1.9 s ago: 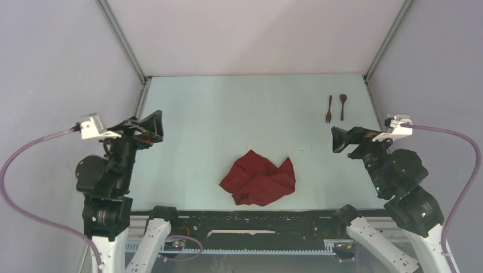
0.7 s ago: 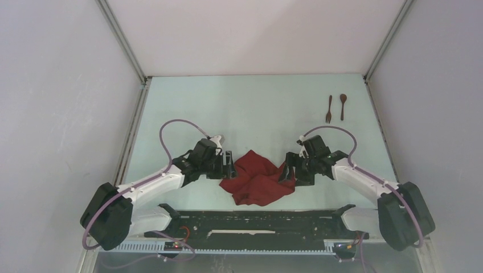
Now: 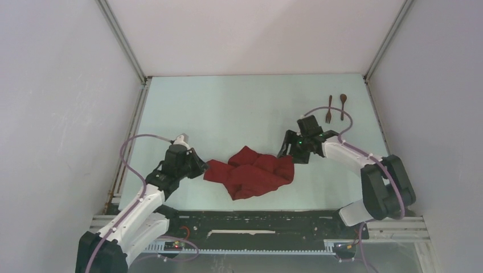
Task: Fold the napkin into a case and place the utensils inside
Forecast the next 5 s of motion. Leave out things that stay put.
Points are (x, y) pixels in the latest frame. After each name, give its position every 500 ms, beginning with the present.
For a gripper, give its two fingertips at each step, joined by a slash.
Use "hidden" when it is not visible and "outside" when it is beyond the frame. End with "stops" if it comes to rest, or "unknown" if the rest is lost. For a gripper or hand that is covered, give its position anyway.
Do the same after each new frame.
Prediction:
dark red cloth napkin: (252, 173) (252, 173) (253, 173) (253, 173) (254, 173) (254, 173) (255, 173) (255, 173) (239, 133) (220, 81) (224, 65)
robot's left gripper: (208, 165)/(208, 165) (208, 171)/(208, 171) (202, 183)/(215, 176) (211, 185)/(220, 181) (205, 183)/(213, 179) (207, 186)/(219, 179) (210, 189)/(217, 185) (215, 184)/(215, 184) (194, 108)/(194, 108) (154, 24)/(154, 24) (142, 8)/(142, 8)
robot's right gripper: (279, 157)/(292, 161) (289, 160)/(301, 163) (292, 159)/(292, 159) (293, 159)/(293, 159) (295, 158)/(295, 158) (294, 156)/(294, 156) (298, 158)/(298, 158) (297, 157)/(297, 157) (302, 105)/(302, 105) (293, 15)/(293, 15) (290, 2)/(290, 2)

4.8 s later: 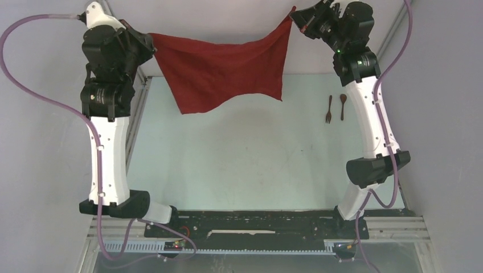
dark red cloth napkin: (224, 69) (223, 59) (229, 86) (238, 126) (243, 146) stops
robot's left gripper: (149, 35)/(149, 35) outside (155, 34)/(155, 34) (185, 172)/(185, 172) (172, 173)/(183, 159) (195, 115)/(204, 102) (195, 108)/(199, 93) (189, 95)/(192, 80) (190, 96)/(199, 82) (193, 141)/(211, 129) (177, 179)/(193, 165)
robot's right gripper: (293, 14)/(293, 14) (292, 2)/(292, 2) (290, 34)/(290, 34) (296, 163)/(296, 163) (295, 156)/(310, 161) (273, 97)/(284, 104) (275, 89)/(283, 100) (282, 79)/(289, 91) (284, 87)/(295, 96) (298, 149)/(317, 157) (303, 177)/(316, 184)

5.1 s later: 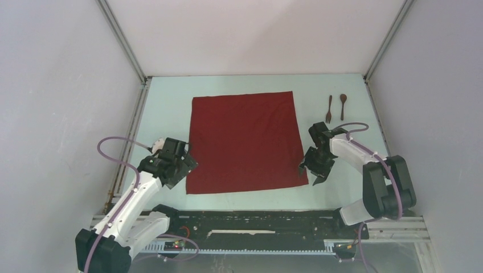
dark red cloth napkin: (245, 144) (245, 144) (245, 144) (245, 144) (245, 144) (245, 139) (236, 136) (230, 155) (243, 140) (250, 136) (251, 142)
robot's left gripper: (177, 180)/(193, 166) (178, 181)/(192, 169) (180, 194)/(191, 183) (183, 199)/(193, 188) (189, 194)/(192, 190) (189, 181)/(189, 181) (162, 128)/(162, 128) (142, 93)/(142, 93) (188, 93)/(188, 93) (194, 110)/(194, 110) (200, 161)/(200, 161)
robot's right gripper: (301, 177)/(313, 184) (300, 179)/(311, 186) (303, 181)/(305, 183) (304, 182)/(304, 182) (304, 182)/(304, 182) (301, 177)/(301, 177) (304, 132)/(304, 132) (309, 101)/(309, 101) (293, 92)/(293, 92) (294, 105)/(294, 105) (300, 145)/(300, 145)

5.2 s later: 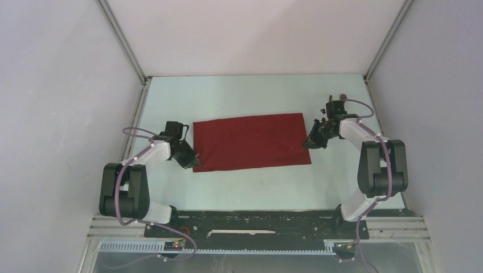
robot's left gripper: (199, 164)/(199, 164) (199, 168)/(199, 168) (198, 168)/(198, 168) (197, 168)/(197, 168) (197, 171)/(197, 171) (195, 168)/(195, 168) (196, 169)/(196, 169) (196, 168)/(196, 168) (196, 168)/(196, 168) (196, 168)/(196, 168) (190, 162)/(199, 155)
robot's right gripper: (303, 147)/(303, 147) (304, 151)/(304, 151) (306, 157)/(306, 157) (306, 156)/(306, 156) (305, 158)/(305, 158) (305, 158)/(305, 158) (304, 158)/(304, 158) (304, 158)/(304, 158) (304, 159)/(304, 159) (305, 159)/(306, 159) (296, 146)/(309, 153)

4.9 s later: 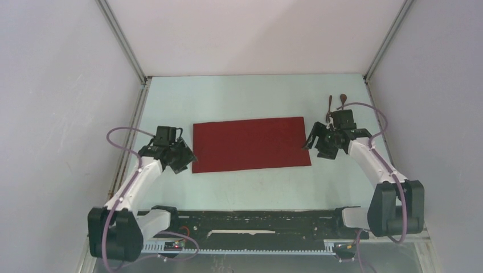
robot's left gripper: (187, 167)/(196, 159) (202, 168)/(210, 161) (199, 136)/(208, 123) (206, 125)/(210, 110) (199, 124)/(201, 108) (198, 113)/(204, 98) (233, 122)/(238, 108) (214, 120)/(216, 105) (207, 116)/(218, 104) (198, 149)/(212, 139) (197, 151)/(212, 142)
robot's right gripper: (302, 149)/(316, 155) (291, 148)/(302, 157) (282, 121)/(293, 130) (274, 112)/(281, 123) (287, 108)/(292, 120) (290, 105)/(296, 117) (252, 116)/(257, 127) (277, 107)/(280, 119) (296, 128)/(312, 132) (301, 142)/(315, 144) (301, 145)/(308, 145)

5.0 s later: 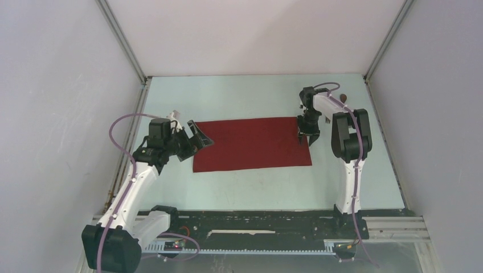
dark red cloth napkin: (251, 145) (251, 145) (273, 143) (256, 144) (245, 145) stops
robot's left gripper: (197, 151)/(212, 142) (196, 152)/(211, 143) (196, 154)/(211, 145) (196, 155)/(211, 147) (195, 155)/(210, 147) (195, 157)/(210, 149) (195, 157)/(209, 148) (195, 160)/(209, 151) (206, 165)/(219, 157) stops
robot's right gripper: (301, 145)/(309, 145) (303, 145)/(303, 145) (325, 141)/(325, 141) (261, 132)/(261, 132) (229, 143)/(229, 143) (226, 144)/(226, 144) (225, 146)/(225, 146) (225, 141)/(237, 144) (268, 163)/(281, 166) (266, 159)/(277, 163) (273, 161)/(274, 161)

